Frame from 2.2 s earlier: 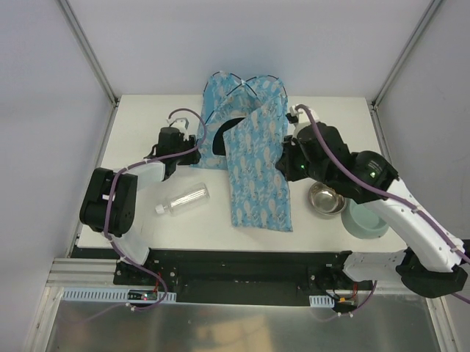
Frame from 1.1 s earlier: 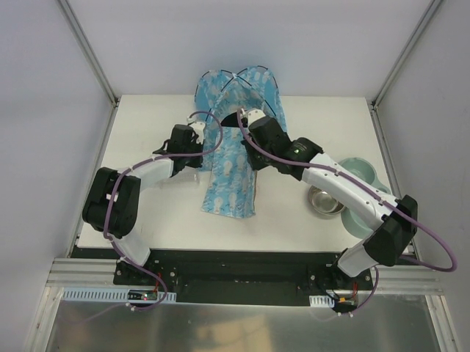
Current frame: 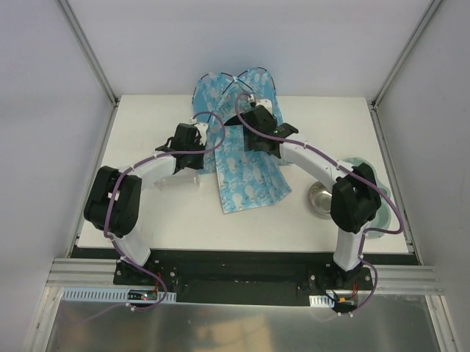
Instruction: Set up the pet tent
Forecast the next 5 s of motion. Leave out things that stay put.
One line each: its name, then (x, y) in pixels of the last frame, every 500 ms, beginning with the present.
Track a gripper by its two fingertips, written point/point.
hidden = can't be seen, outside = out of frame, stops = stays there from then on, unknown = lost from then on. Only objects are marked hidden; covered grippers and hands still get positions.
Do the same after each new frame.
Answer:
blue patterned mat: (251, 168) (256, 173) (254, 170) (254, 165) (257, 163) (261, 164) (260, 163) (258, 161) (253, 151) (254, 149) (254, 146)
robot's left gripper: (202, 163)/(203, 163) (202, 163)/(203, 164) (203, 164)/(204, 164) (207, 165)/(208, 165) (207, 167)/(208, 167) (208, 166)/(209, 166) (208, 166)/(209, 166) (210, 166)/(211, 167) (213, 168)/(214, 168) stops
robot's right gripper: (251, 144)/(267, 142) (262, 140)/(286, 140) (259, 145)/(259, 145) (253, 132)/(253, 132) (260, 122)/(272, 122) (268, 123)/(293, 124) (289, 168)/(314, 174) (269, 184)/(287, 190) (263, 171)/(266, 172) (256, 153)/(263, 156) (270, 154)/(288, 163)

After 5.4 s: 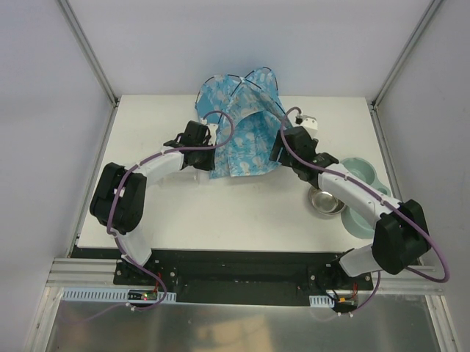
robot's left gripper: (213, 167)/(214, 168) (211, 170)/(211, 170) (209, 170)/(211, 170) (209, 171)/(210, 171) (207, 170)/(212, 172) (204, 164)/(215, 166) (202, 155)/(212, 157) (207, 159)/(209, 159) stops
robot's right gripper: (274, 152)/(295, 157) (269, 147)/(286, 147) (271, 143)/(272, 143) (266, 147)/(287, 151) (251, 168)/(272, 166) (237, 179)/(254, 169) (232, 181)/(247, 168) (235, 160)/(238, 159) (235, 139)/(236, 139) (237, 148)/(251, 149) (251, 145)/(266, 149)

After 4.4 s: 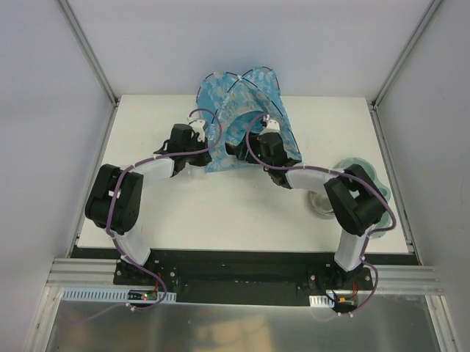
blue patterned mat: (251, 136) (250, 137) (249, 137) (248, 134) (248, 131) (248, 130) (246, 130) (243, 130) (241, 131) (253, 132) (254, 132)
robot's right gripper: (236, 148)/(249, 150) (249, 144)/(264, 147) (268, 149)/(272, 151) (263, 139)/(263, 139) (262, 137)/(263, 137) (264, 140)/(271, 143) (264, 124)/(281, 132) (273, 133)/(273, 133) (257, 138)/(261, 138) (262, 141)/(262, 141) (272, 142)/(277, 142)

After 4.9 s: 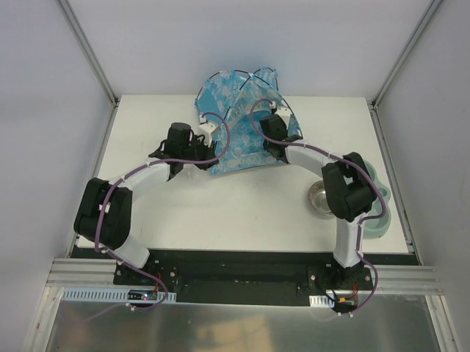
blue patterned pet tent: (247, 122) (247, 121) (247, 121) (247, 120) (247, 121) (247, 122) (252, 122) (257, 122) stops
robot's right gripper: (273, 143)/(274, 143) (270, 132)/(288, 136) (277, 138)/(284, 140) (277, 145)/(282, 146) (276, 137)/(281, 139) (278, 139)/(278, 139) (283, 142)/(291, 144) (267, 133)/(288, 134) (275, 142)/(280, 142) (286, 146)/(291, 147) (272, 141)/(290, 141)

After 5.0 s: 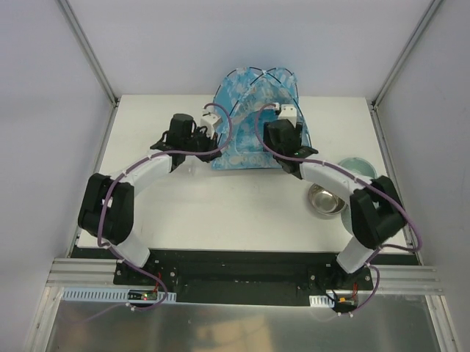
clear plastic bottle: (170, 167) (170, 167) (170, 167) (170, 167) (170, 167) (170, 167) (171, 168) (173, 168) (181, 160) (189, 158) (200, 161)
robot's left gripper: (220, 152)/(222, 153) (203, 144)/(223, 154) (163, 147)/(189, 145) (128, 172)/(150, 157) (135, 177)/(144, 154) (147, 176)/(150, 156) (149, 171)/(151, 158) (151, 168)/(152, 161) (159, 158)/(159, 150) (169, 156)/(169, 147) (175, 160)/(175, 151)
robot's right gripper: (271, 139)/(290, 139) (257, 140)/(278, 139) (262, 147)/(284, 149) (266, 151)/(288, 155) (265, 154)/(285, 159) (267, 155)/(288, 160) (269, 154)/(289, 160) (261, 157)/(281, 164) (236, 165)/(256, 174) (212, 156)/(230, 163) (205, 162)/(221, 168)

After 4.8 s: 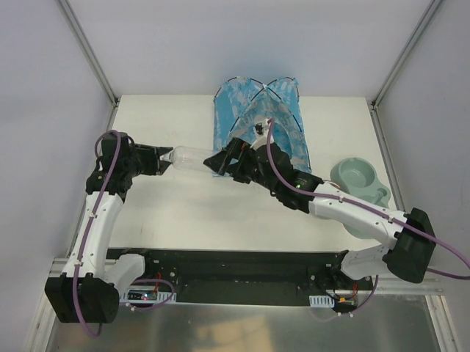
clear plastic bottle: (192, 159) (210, 164) (247, 164) (357, 155) (383, 179) (389, 182) (390, 180) (391, 179) (393, 175) stops
robot's left gripper: (171, 157)/(171, 148) (176, 162)/(176, 153) (167, 179)/(176, 153) (155, 185)/(176, 170) (160, 187)/(181, 174) (163, 186)/(184, 173) (164, 184)/(185, 171) (164, 184)/(185, 171) (164, 182)/(185, 169) stops
robot's right gripper: (205, 161)/(224, 168) (206, 163)/(221, 168) (244, 169)/(262, 175) (361, 148)/(381, 165) (388, 175)/(408, 189) (390, 169)/(409, 183) (390, 172)/(409, 185) (392, 168)/(412, 179) (388, 163)/(414, 177) (404, 136)/(432, 154) (322, 170)/(344, 180)

